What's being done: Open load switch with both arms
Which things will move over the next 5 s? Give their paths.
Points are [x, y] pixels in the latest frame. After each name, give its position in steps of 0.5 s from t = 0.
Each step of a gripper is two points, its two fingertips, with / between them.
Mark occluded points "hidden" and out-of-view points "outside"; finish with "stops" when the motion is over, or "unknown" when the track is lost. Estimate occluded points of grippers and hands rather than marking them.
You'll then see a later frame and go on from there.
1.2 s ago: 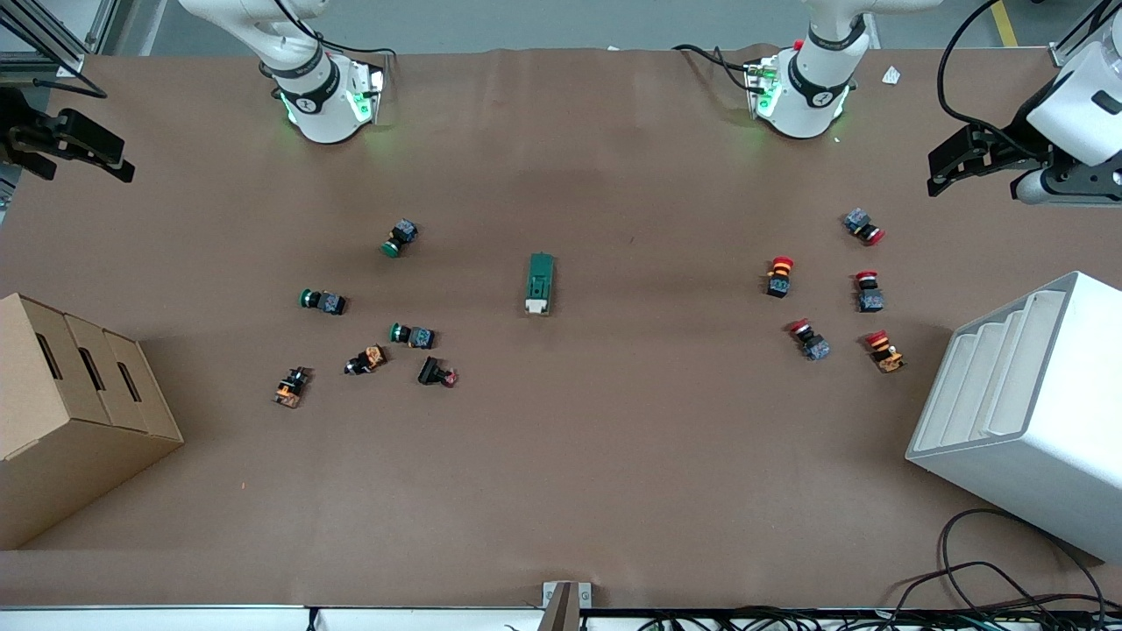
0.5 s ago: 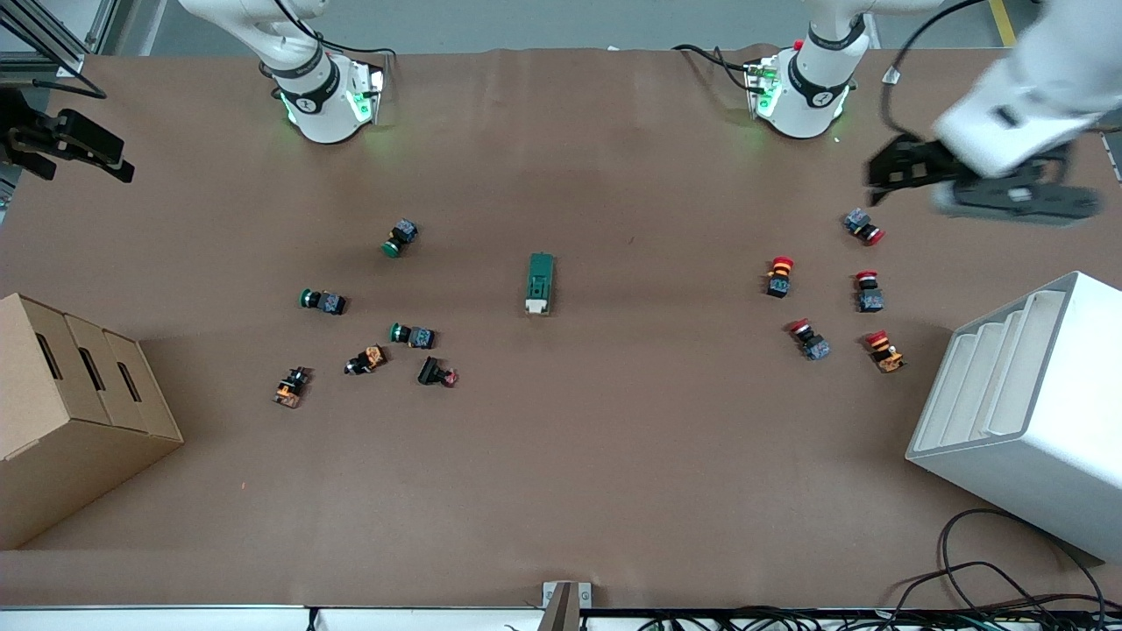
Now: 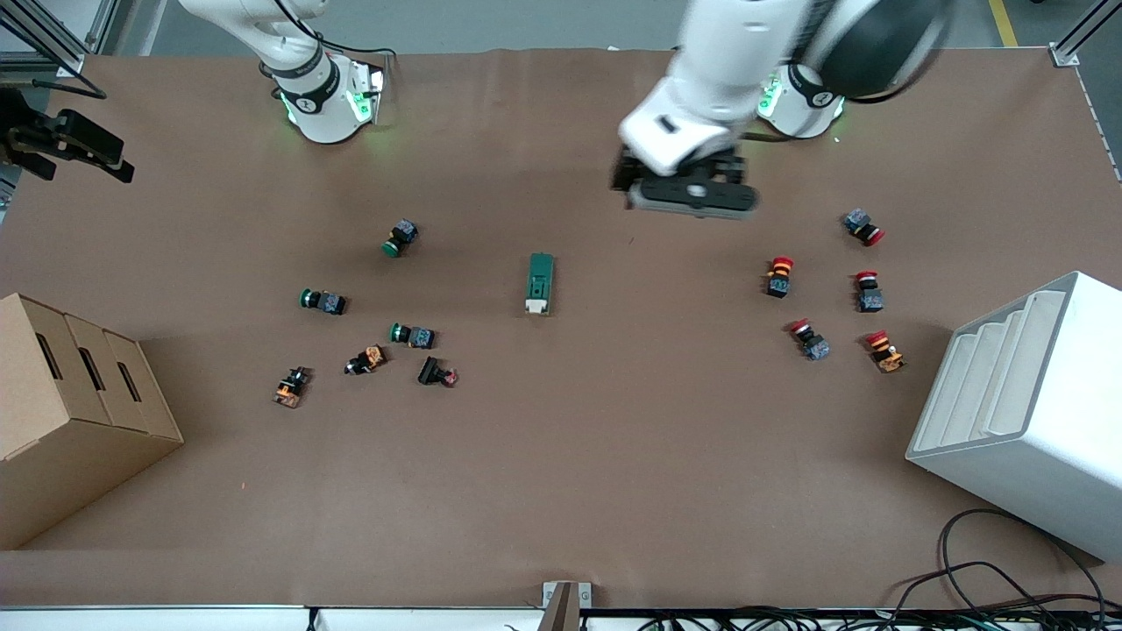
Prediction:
robot's left gripper: [629, 204]/[695, 211] [521, 215]/[576, 206] [500, 239]/[547, 227] [512, 256]/[556, 249] [519, 260]/[562, 258] [517, 265]/[559, 265] stops
robot's right gripper: [55, 173]/[129, 175] [54, 174]/[129, 176] [54, 172]/[130, 174] [93, 222]/[162, 225] [194, 251]/[252, 270] [388, 261]/[422, 303] [488, 276]/[504, 321] [512, 278]/[522, 322] [526, 264]/[537, 307] [519, 247]/[531, 290] [513, 233]/[526, 277]

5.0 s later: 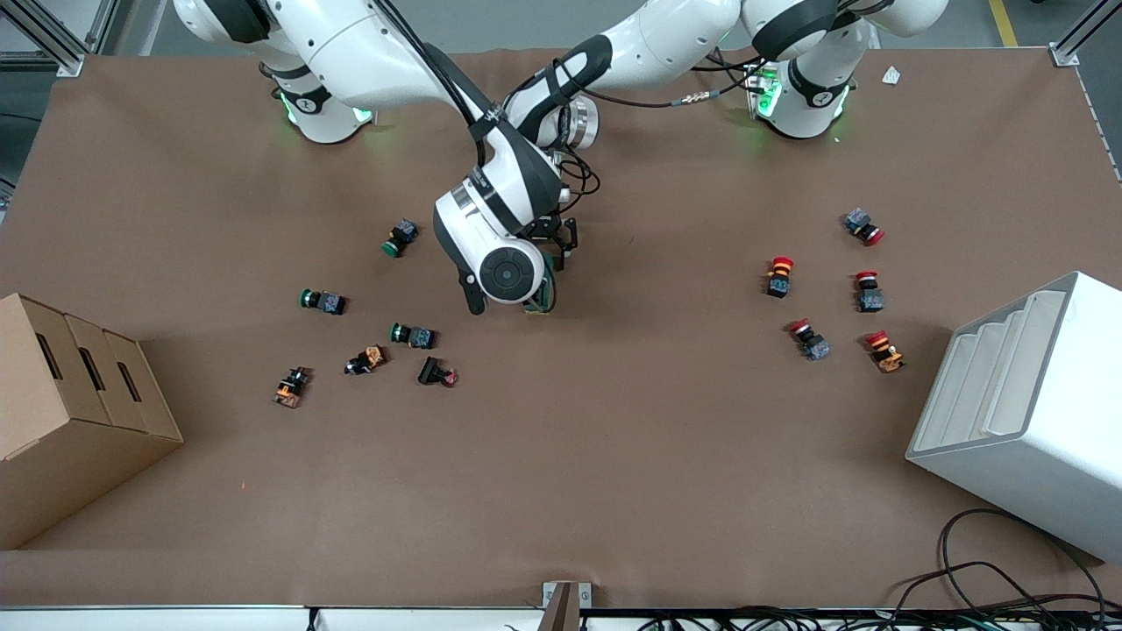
robot's left gripper: [519, 269]/[561, 270] [519, 269]/[561, 270] [519, 269]/[561, 270] [519, 269]/[561, 270] [519, 269]/[561, 270] [519, 270]/[561, 271] [512, 269]/[556, 264] [514, 269]/[565, 262] [582, 280]/[646, 272] [717, 293]/[789, 288] [869, 247]/[946, 254]
robot's right gripper: [514, 234]/[526, 278] [520, 220]/[532, 264] [523, 218]/[535, 261] [524, 220]/[536, 263] [506, 235]/[522, 278] [402, 281]/[440, 318] [244, 327]/[299, 341] [126, 324]/[189, 327] [111, 320]/[177, 323] [104, 310]/[171, 313] [93, 291]/[162, 293]

